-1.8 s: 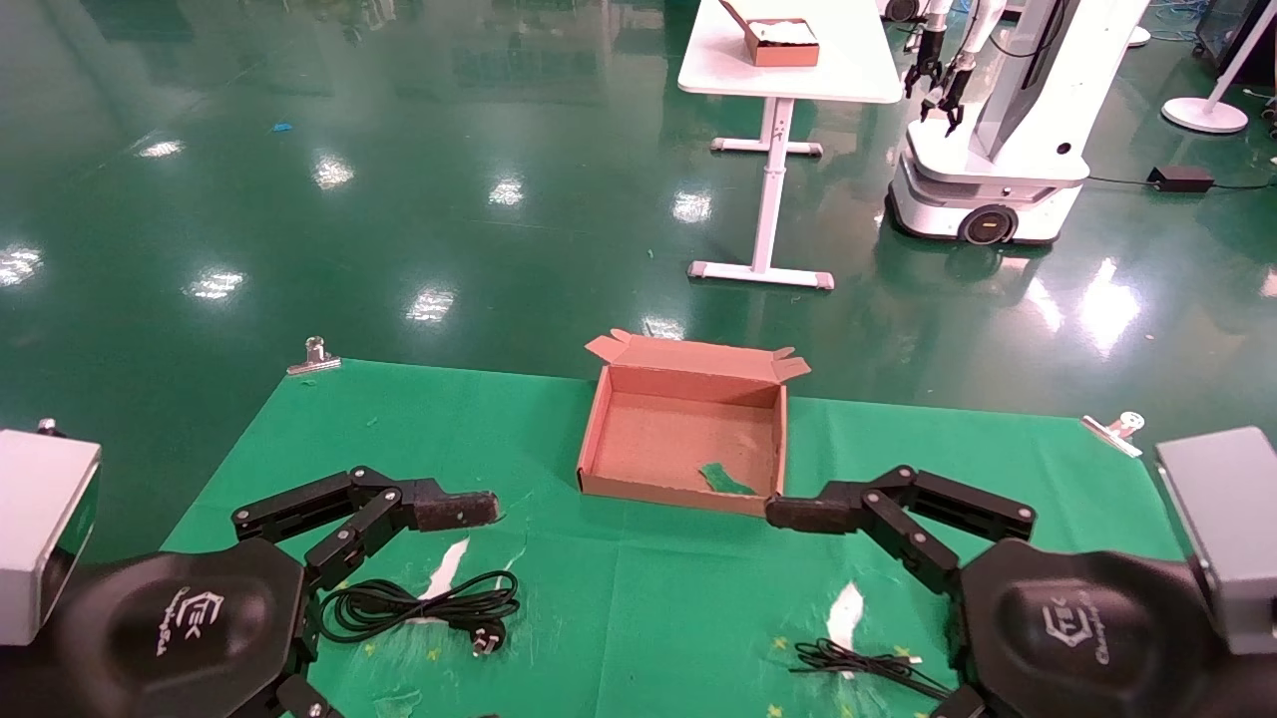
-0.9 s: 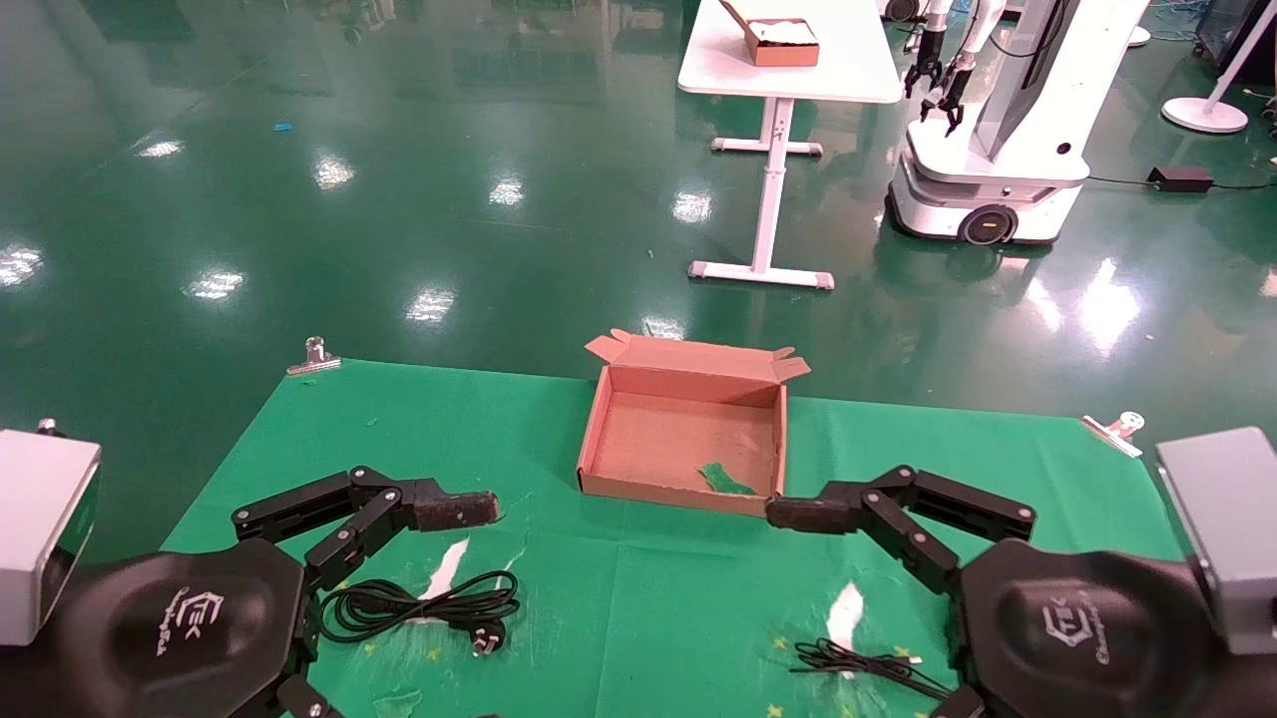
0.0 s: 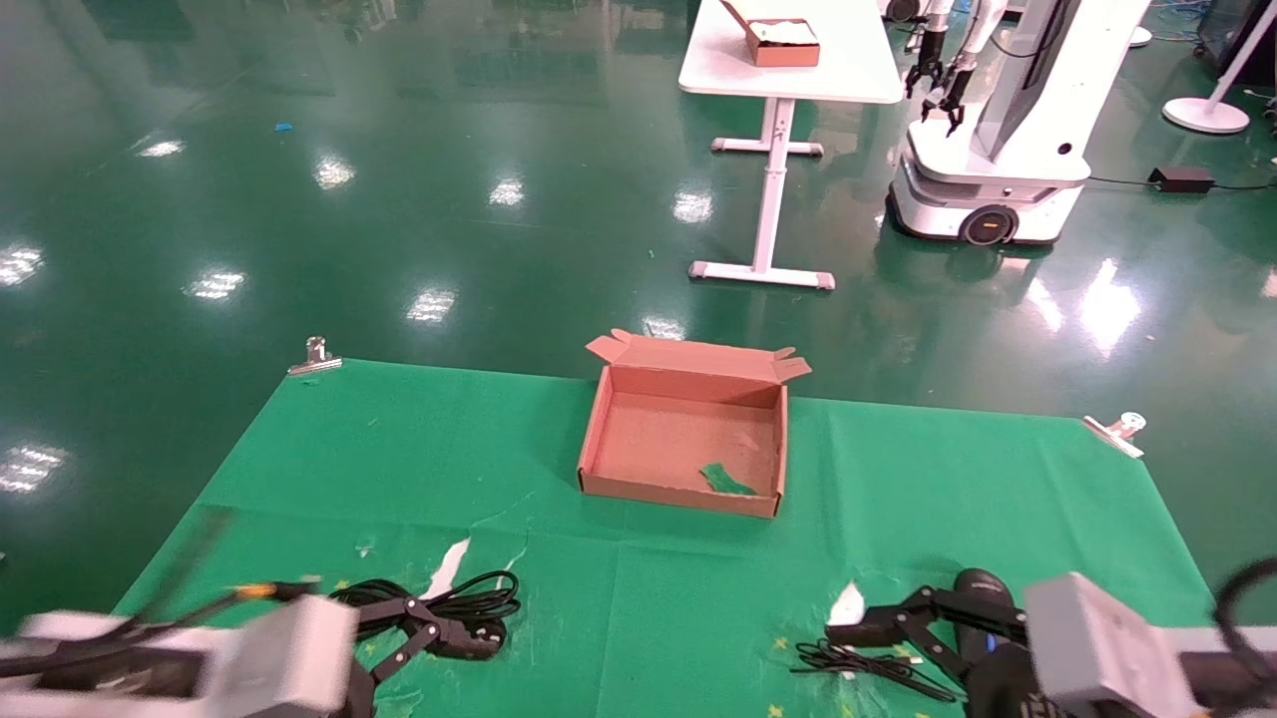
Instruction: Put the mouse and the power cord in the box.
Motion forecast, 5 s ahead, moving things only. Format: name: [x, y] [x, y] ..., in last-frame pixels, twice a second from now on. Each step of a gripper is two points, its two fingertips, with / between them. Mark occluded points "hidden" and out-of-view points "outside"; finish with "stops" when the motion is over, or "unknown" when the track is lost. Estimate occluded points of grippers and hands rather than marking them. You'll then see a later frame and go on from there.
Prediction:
robot's left gripper: outside/[478, 664] outside/[429, 641] [420, 678]/[424, 592] [422, 641]/[422, 563] [420, 631]/[418, 555] [421, 637]/[419, 561] [421, 637]/[419, 561] [421, 637]/[419, 561] [422, 636]/[419, 562] [424, 628]/[422, 571] [425, 612]/[424, 586]
robot's right gripper: outside/[836, 644] outside/[850, 677] outside/[848, 666] outside/[851, 668] outside/[857, 676] outside/[901, 695] outside/[904, 630] [880, 682]/[875, 601] [876, 673]/[872, 595] [873, 668]/[870, 606] [869, 654]/[868, 623]

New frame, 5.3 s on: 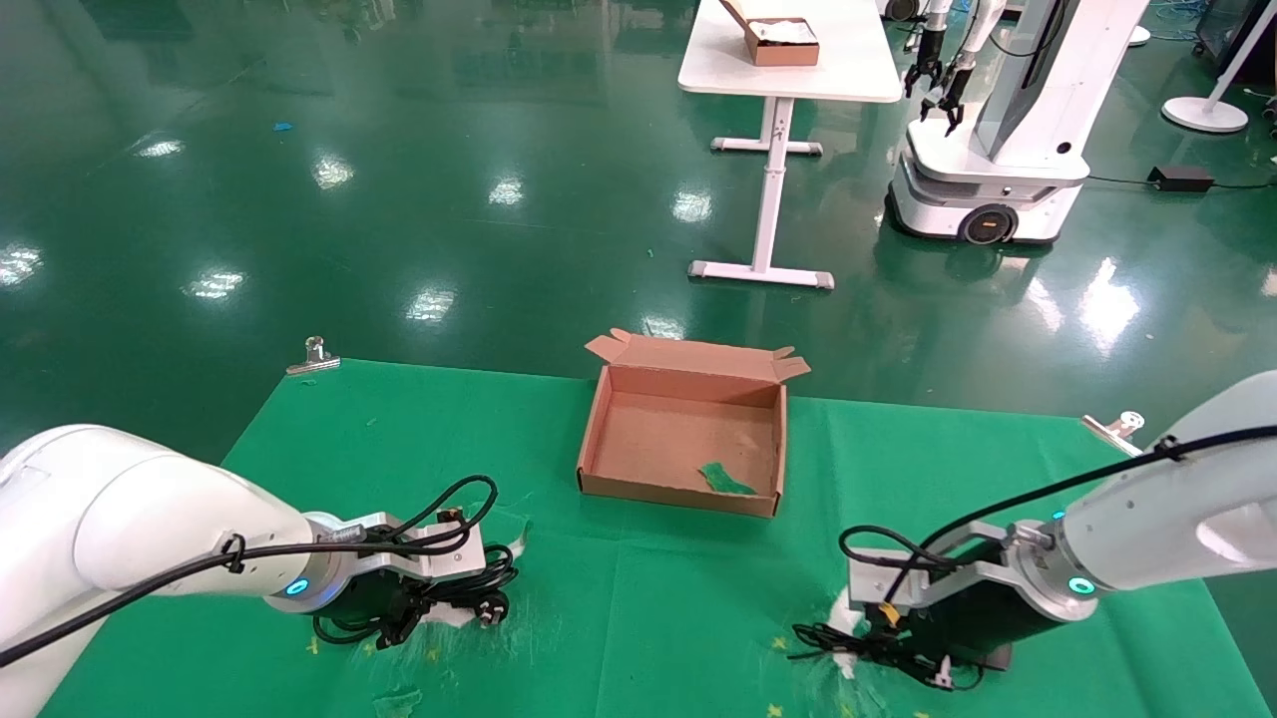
black coiled power cord: [421, 596] [425, 559] [533, 487] [666, 447] [695, 434] [683, 468] stops
black wired mouse: [980, 618] [982, 592] [937, 525] [890, 493] [904, 516] [911, 488] [798, 462] [748, 462] [698, 467] stops
robot's left gripper: [425, 606]/[424, 593] [422, 586]/[421, 576] [563, 479]/[561, 469] [668, 428]/[667, 418] [688, 418]/[688, 407] [605, 385]/[597, 361] [407, 351]/[375, 307] [400, 358]/[359, 301] stops
robot's right gripper: [868, 645]/[867, 632] [878, 580]/[878, 574] [905, 418]/[907, 412] [946, 395]/[947, 389] [935, 386]/[937, 380] [879, 347]/[881, 341] [759, 342]/[760, 336] [677, 336]/[678, 330] [694, 411]/[694, 406] [709, 422]/[710, 413] [697, 441]/[703, 412]

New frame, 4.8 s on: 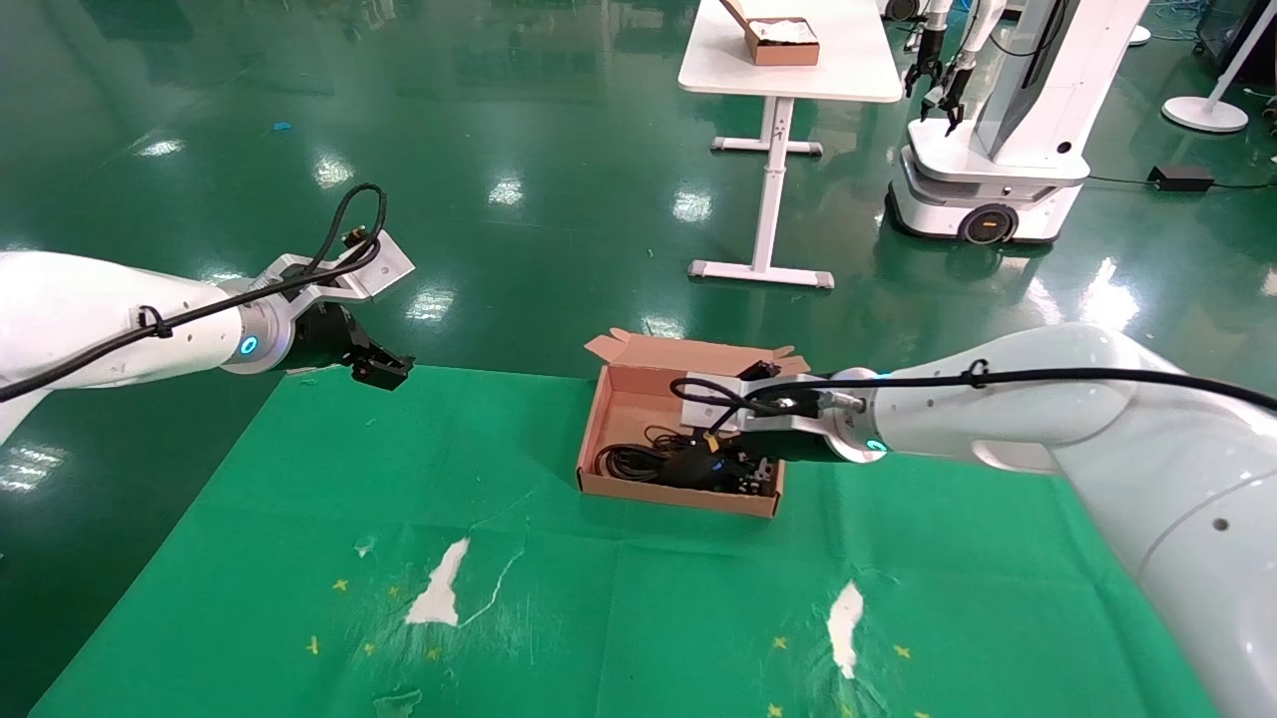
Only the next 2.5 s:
robot's left gripper: [401, 358]/[359, 299] [401, 358]/[359, 299] [415, 377]/[372, 320] [495, 468]/[453, 417] [554, 518]/[514, 461] [557, 558]/[526, 473]
robot's right gripper: [705, 426]/[708, 409] [682, 465]/[696, 419] [669, 489]/[700, 422] [690, 511]/[727, 424] [748, 609]/[770, 473] [779, 687]/[789, 515]

